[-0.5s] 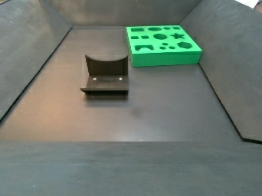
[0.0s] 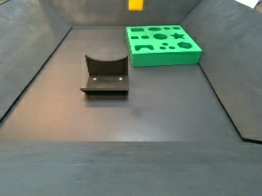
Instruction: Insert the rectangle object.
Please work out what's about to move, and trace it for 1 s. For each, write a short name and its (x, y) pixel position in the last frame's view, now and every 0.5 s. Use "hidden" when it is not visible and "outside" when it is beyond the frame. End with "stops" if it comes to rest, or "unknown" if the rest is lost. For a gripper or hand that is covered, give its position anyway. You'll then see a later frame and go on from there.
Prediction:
yellow rectangular block: (136, 5) (140, 13) (139, 15)

